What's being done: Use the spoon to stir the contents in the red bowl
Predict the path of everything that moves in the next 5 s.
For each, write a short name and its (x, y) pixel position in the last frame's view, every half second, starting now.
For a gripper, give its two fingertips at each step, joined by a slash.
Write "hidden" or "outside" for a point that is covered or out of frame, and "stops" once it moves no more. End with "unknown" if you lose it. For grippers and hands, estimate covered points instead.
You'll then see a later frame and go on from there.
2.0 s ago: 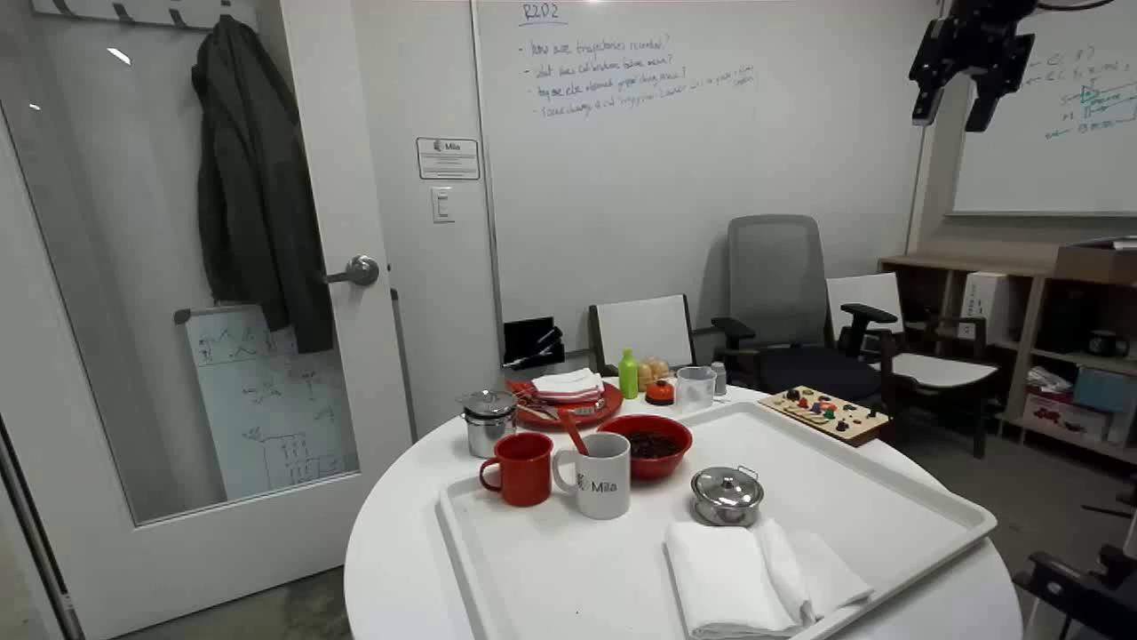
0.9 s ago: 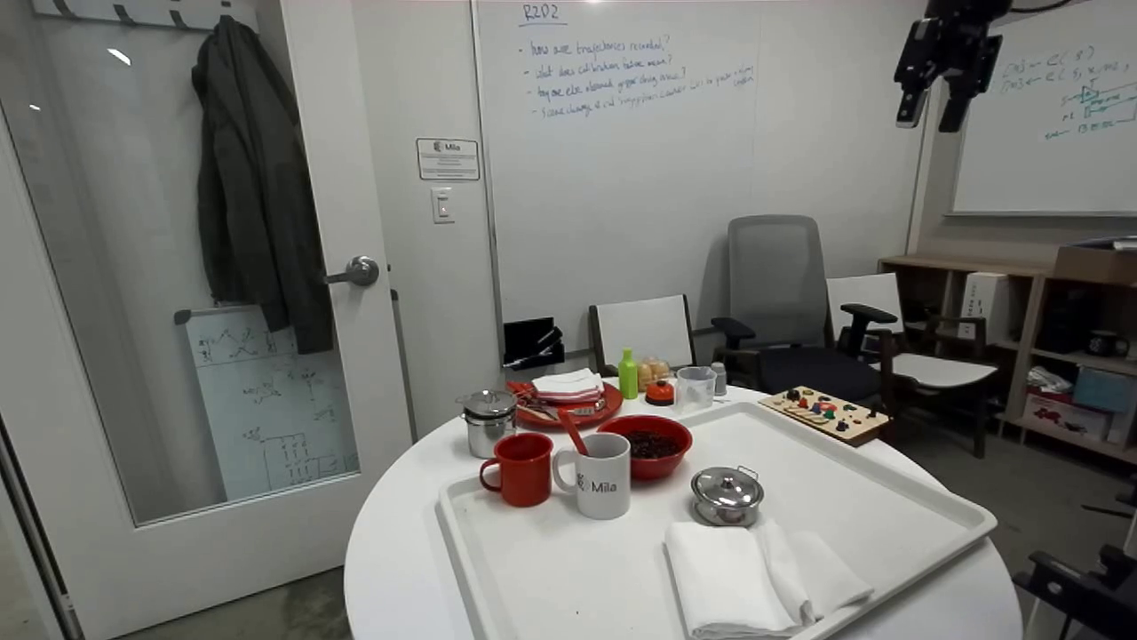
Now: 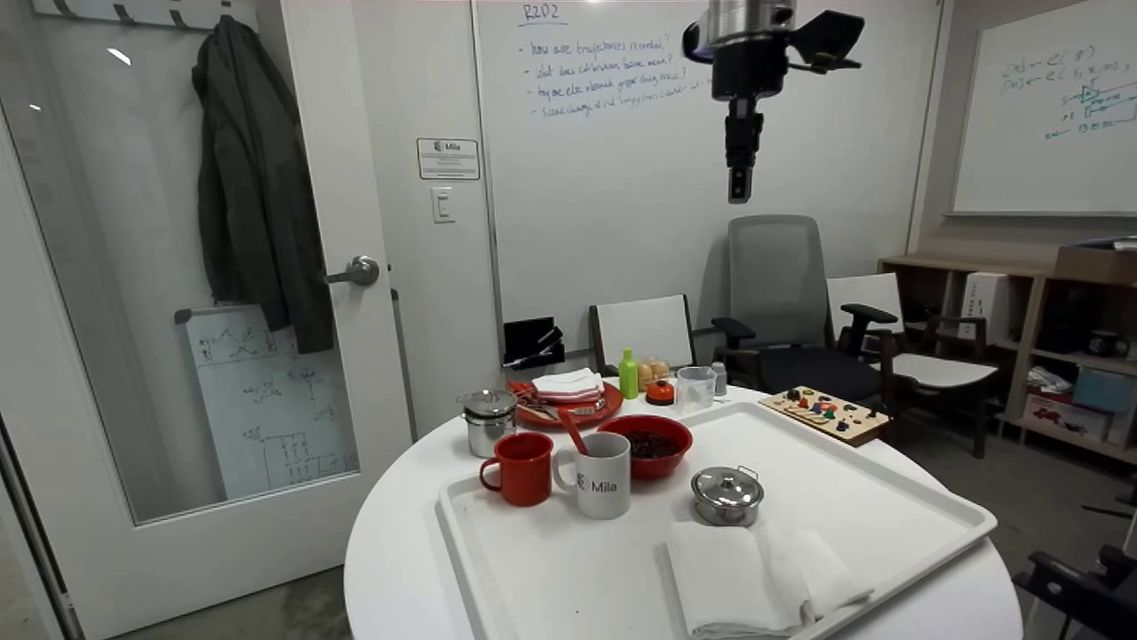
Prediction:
gripper: (742, 198)/(738, 204) (703, 232)/(707, 242) (701, 236)/(707, 248) (628, 256)/(647, 273) (561, 309)/(588, 325) (554, 355)/(584, 367) (551, 370)/(580, 378) (555, 382)/(584, 390) (559, 397)/(588, 408) (549, 415)/(579, 427) (555, 408)/(584, 421)

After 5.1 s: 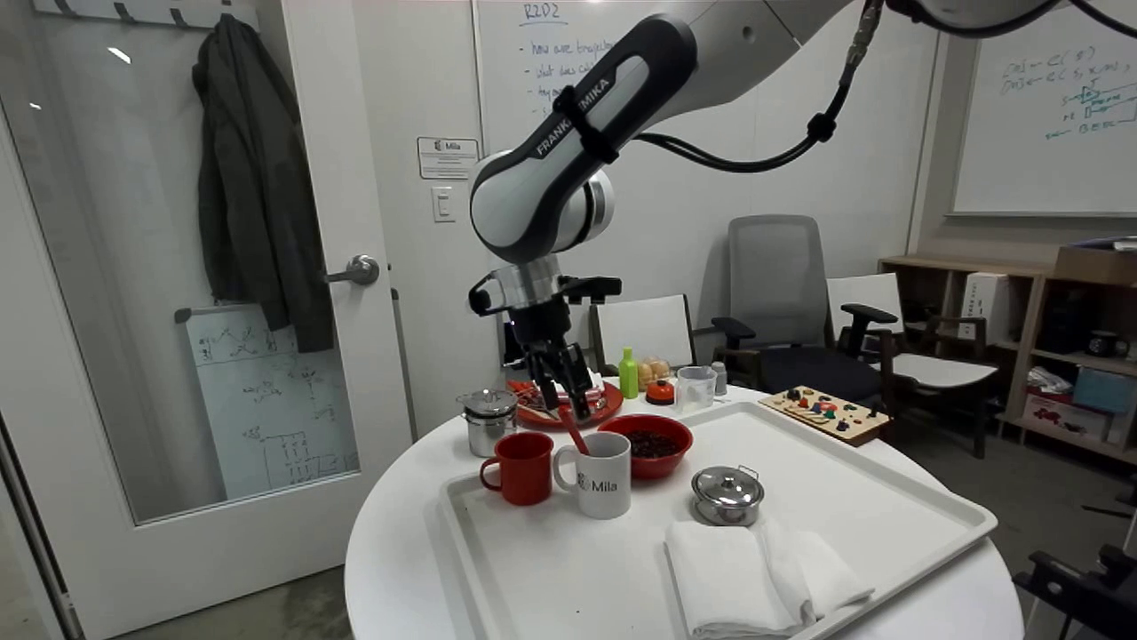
red-handled spoon: (586, 455) (586, 455) (587, 455) (587, 453) (583, 434) (580, 405) (585, 389) (617, 378) (644, 385) (645, 393) (641, 400)
gripper: (555, 408)/(584, 421) (556, 413)/(580, 424) (564, 423)/(572, 427) (564, 423)/(570, 426) (558, 402)/(564, 405) (553, 365)/(559, 368) (558, 349)/(563, 353) (595, 333)/(599, 336) (623, 347)/(627, 351) (626, 355)/(629, 359) (621, 364)/(624, 368)

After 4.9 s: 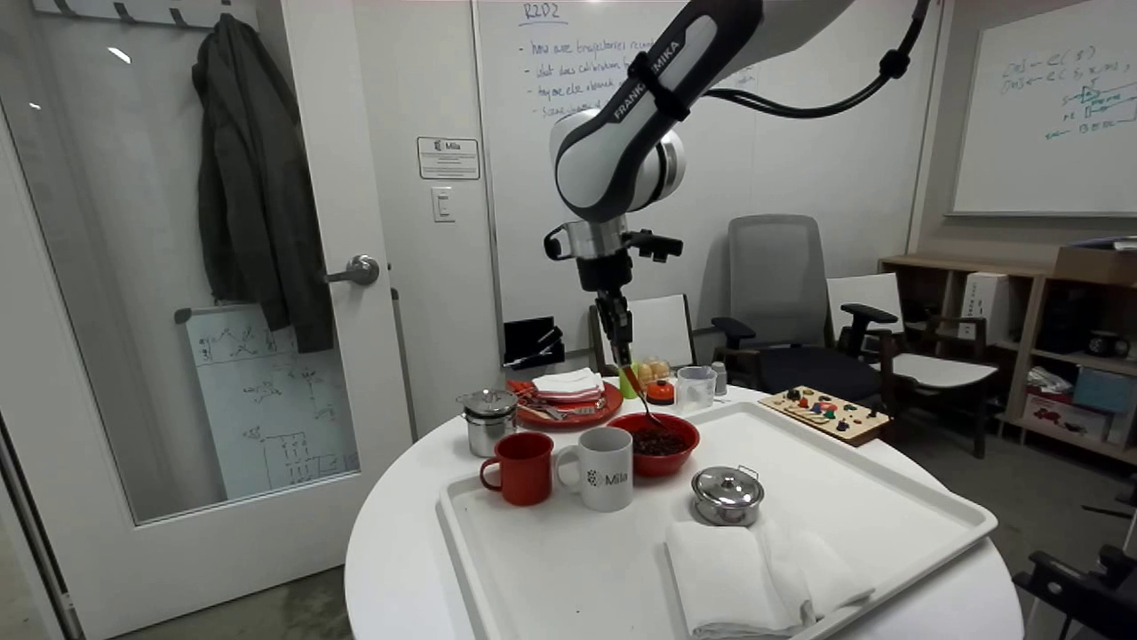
red-handled spoon: (641, 398) (639, 405) (634, 410) (621, 407) (606, 406) (605, 409) (614, 413) (623, 416) (632, 413) (626, 405) (616, 404)
gripper: (621, 362)/(625, 366) (623, 367)/(626, 372) (620, 374)/(622, 379) (611, 373)/(613, 378) (594, 378)/(597, 383) (596, 384)/(598, 388) (602, 384)/(604, 389) (611, 384)/(613, 388) (620, 377)/(622, 381) (614, 369)/(616, 374) (605, 372)/(608, 377)

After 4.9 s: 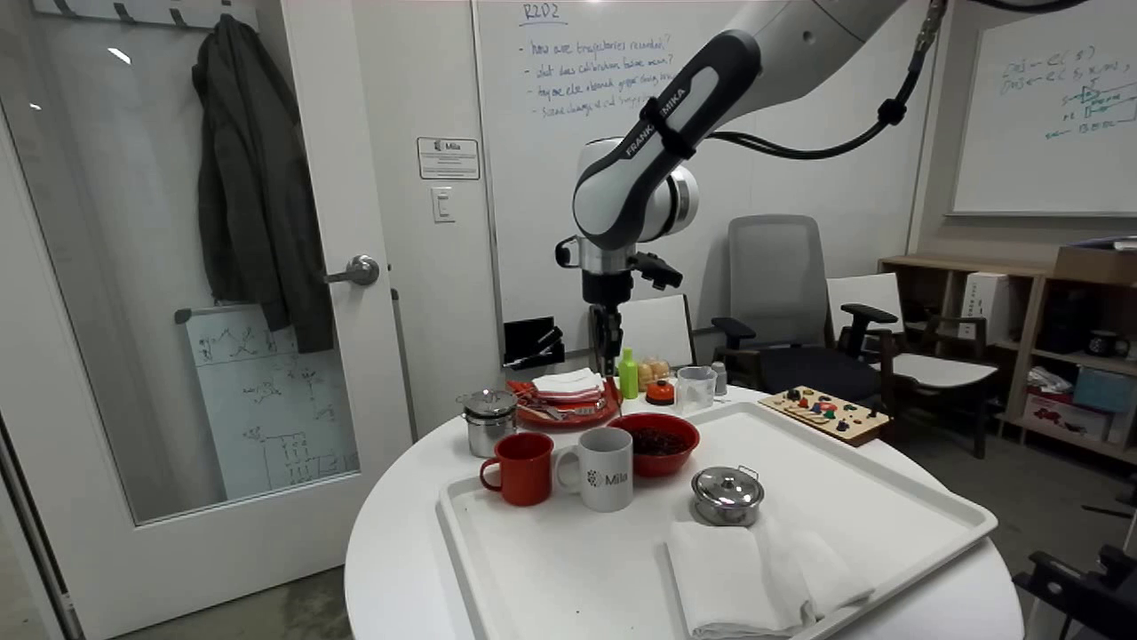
red-handled spoon: (616, 404) (611, 409) (619, 416) (640, 409) (644, 407) (634, 407) (621, 406) (608, 405) (616, 409) (629, 413) (641, 417)
gripper: (606, 371)/(608, 376) (602, 379)/(605, 384) (605, 387)/(607, 392) (628, 376)/(630, 381) (629, 370)/(631, 375) (629, 370)/(631, 375) (619, 365)/(621, 370) (598, 371)/(600, 376) (593, 380)/(596, 385) (604, 384)/(606, 389) (625, 384)/(627, 389)

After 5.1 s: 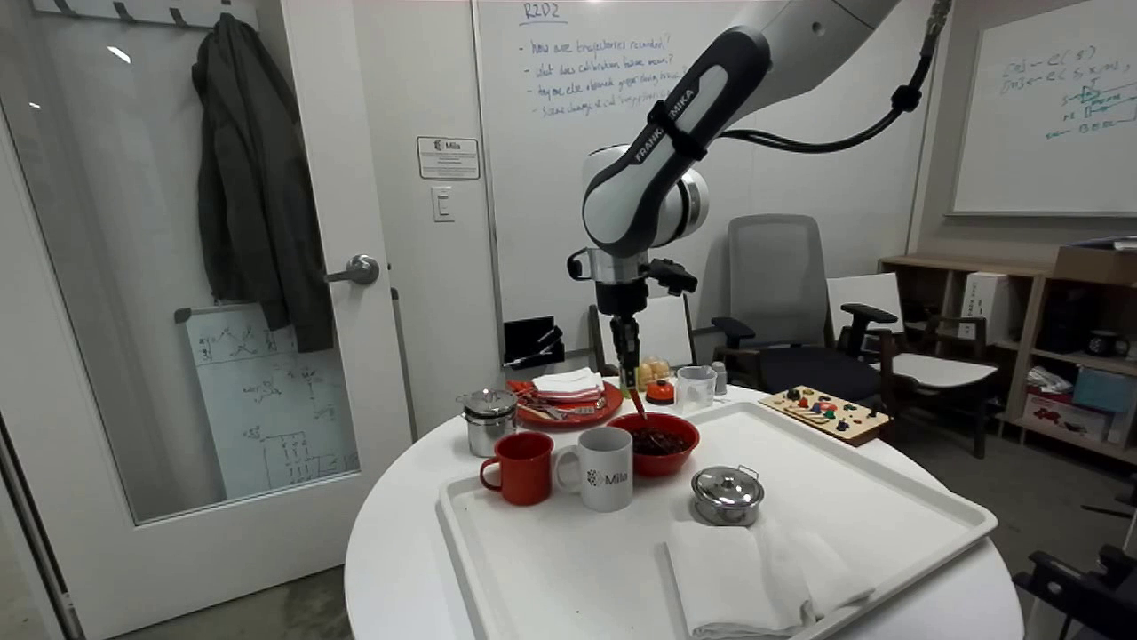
red-handled spoon: (643, 418) (644, 417) (644, 415) (642, 415) (630, 416) (617, 417) (616, 421) (625, 424) (642, 424) (646, 420) (646, 415)
gripper: (628, 383)/(630, 388) (640, 378)/(642, 383) (631, 375)/(633, 380) (627, 377)/(629, 381) (616, 378)/(618, 383) (600, 383)/(602, 388) (600, 390)/(602, 395) (608, 391)/(610, 396) (625, 393)/(627, 398) (640, 390)/(642, 395) (637, 384)/(638, 388)

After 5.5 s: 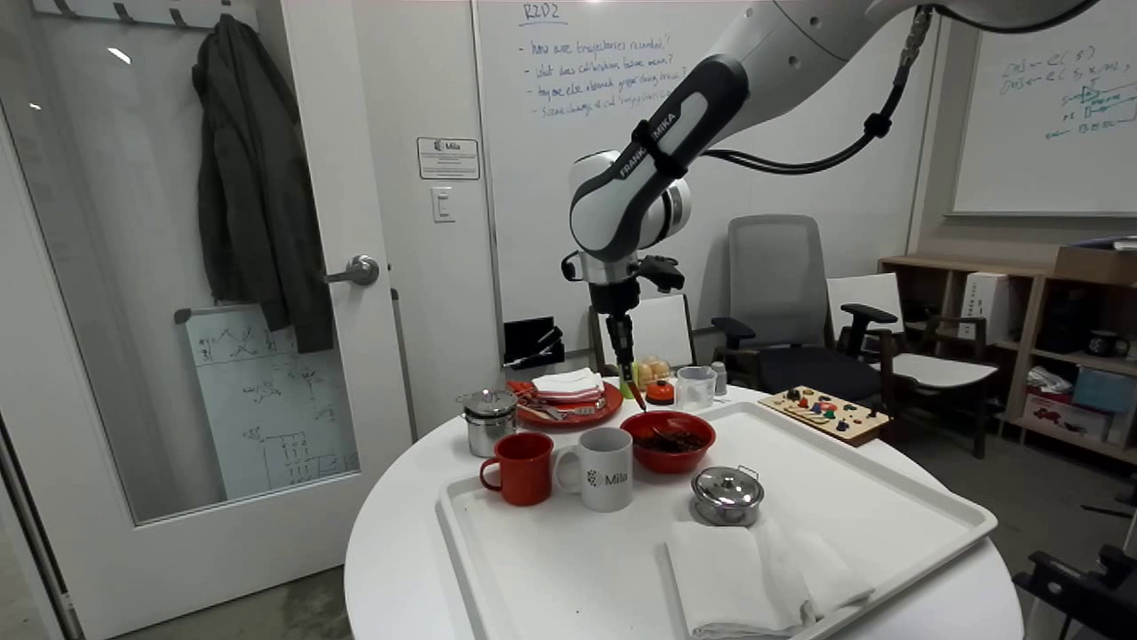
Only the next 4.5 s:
red-handled spoon: (645, 411) (633, 410) (625, 400) (606, 374) (586, 363) (582, 395) (587, 402) (590, 413) (591, 434) (592, 452)
gripper: (627, 376)/(628, 381) (615, 374)/(616, 379) (608, 359)/(609, 364) (588, 326)/(590, 331) (573, 322)/(576, 327) (567, 347)/(570, 351) (572, 350)/(575, 354) (586, 357)/(590, 361) (590, 372)/(594, 376) (585, 367)/(597, 383)

